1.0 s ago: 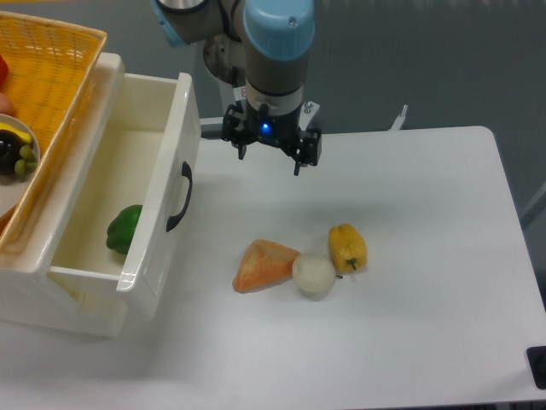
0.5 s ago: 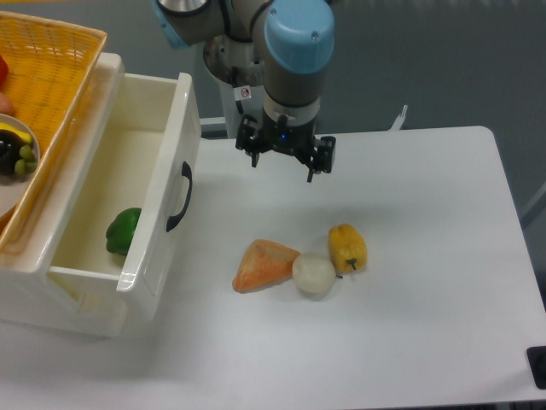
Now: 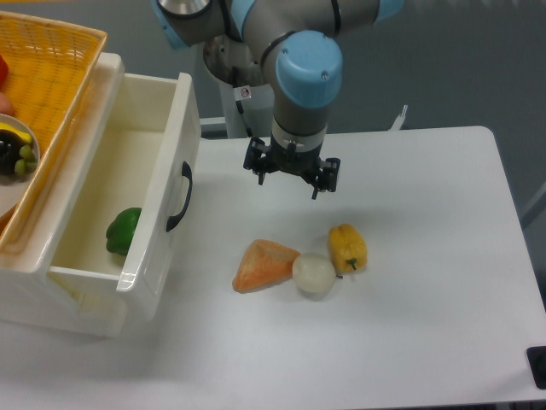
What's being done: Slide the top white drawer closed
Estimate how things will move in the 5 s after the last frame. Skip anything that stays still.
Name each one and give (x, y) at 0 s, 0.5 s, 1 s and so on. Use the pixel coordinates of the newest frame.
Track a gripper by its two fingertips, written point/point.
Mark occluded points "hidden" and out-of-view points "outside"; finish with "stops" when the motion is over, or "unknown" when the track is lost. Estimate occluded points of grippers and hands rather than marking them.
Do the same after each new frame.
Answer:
white drawer with black handle: (131, 190) (131, 190) (131, 190) (131, 190) (131, 190) (131, 190) (130, 190) (122, 189) (113, 188) (105, 186) (97, 185)
green bell pepper: (126, 231) (126, 231) (126, 231) (126, 231) (126, 231) (126, 231) (125, 231) (114, 230) (102, 228) hidden hidden
gripper: (307, 193)/(259, 179) (317, 199)/(269, 190) (306, 206)/(259, 203) (286, 216)/(239, 211) (266, 220)/(220, 212) (260, 221)/(214, 212) (252, 220)/(206, 211) (244, 221)/(198, 211) (230, 221)/(184, 210) (215, 220)/(169, 208) (206, 219)/(160, 207)

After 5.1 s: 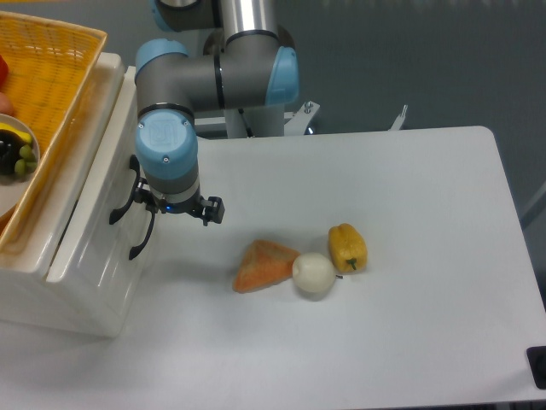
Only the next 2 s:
gripper: (203, 218)/(157, 206) (198, 217)/(152, 204) (197, 216)/(152, 204) (210, 217)/(164, 206) (280, 211)/(234, 198)

